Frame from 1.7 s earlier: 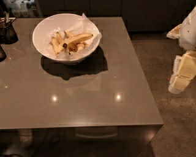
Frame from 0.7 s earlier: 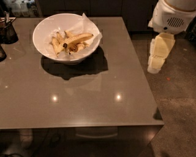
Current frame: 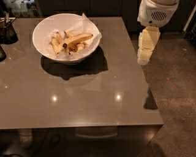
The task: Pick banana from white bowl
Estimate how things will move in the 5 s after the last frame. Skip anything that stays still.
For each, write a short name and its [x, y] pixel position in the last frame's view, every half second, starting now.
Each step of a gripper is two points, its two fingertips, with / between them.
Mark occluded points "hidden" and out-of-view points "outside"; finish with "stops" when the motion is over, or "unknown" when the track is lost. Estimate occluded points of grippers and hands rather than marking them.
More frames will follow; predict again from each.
robot gripper: [143, 63]/[140, 61] [132, 54]/[129, 52] [122, 47]/[119, 45] [114, 43]/[111, 41] [107, 40]/[104, 37] [101, 38]/[98, 35] [97, 37]/[94, 34] [93, 37]/[90, 33] [89, 38]/[85, 33] [86, 39]/[82, 33] [84, 40]/[79, 31]

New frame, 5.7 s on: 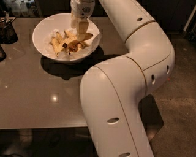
spotted yellow banana: [73, 40] [73, 40] [73, 40] [73, 40] [74, 41] [74, 41] [73, 38] [71, 34] [71, 29] [69, 30] [67, 31]
robot gripper: [81, 41]/[74, 29] [80, 43]/[73, 31] [78, 44]/[72, 33] [78, 46]/[71, 34] [77, 46]/[72, 36] [77, 44]/[73, 37] [76, 41]/[72, 34] [75, 37]/[71, 30] [75, 33]/[70, 26] [73, 34]/[69, 27] [71, 35]/[67, 28]

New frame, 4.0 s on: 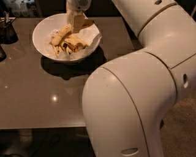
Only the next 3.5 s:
spotted yellow banana: [71, 29] [69, 30] [67, 31] [66, 35] [66, 45] [66, 52] [66, 57] [66, 63]
robot gripper: [75, 33]/[70, 26] [73, 34]/[69, 27] [71, 35]/[67, 28] [70, 39]/[66, 31] [70, 48]/[66, 41] [71, 55]/[67, 47] [71, 61]/[67, 53] [72, 67]/[68, 59]

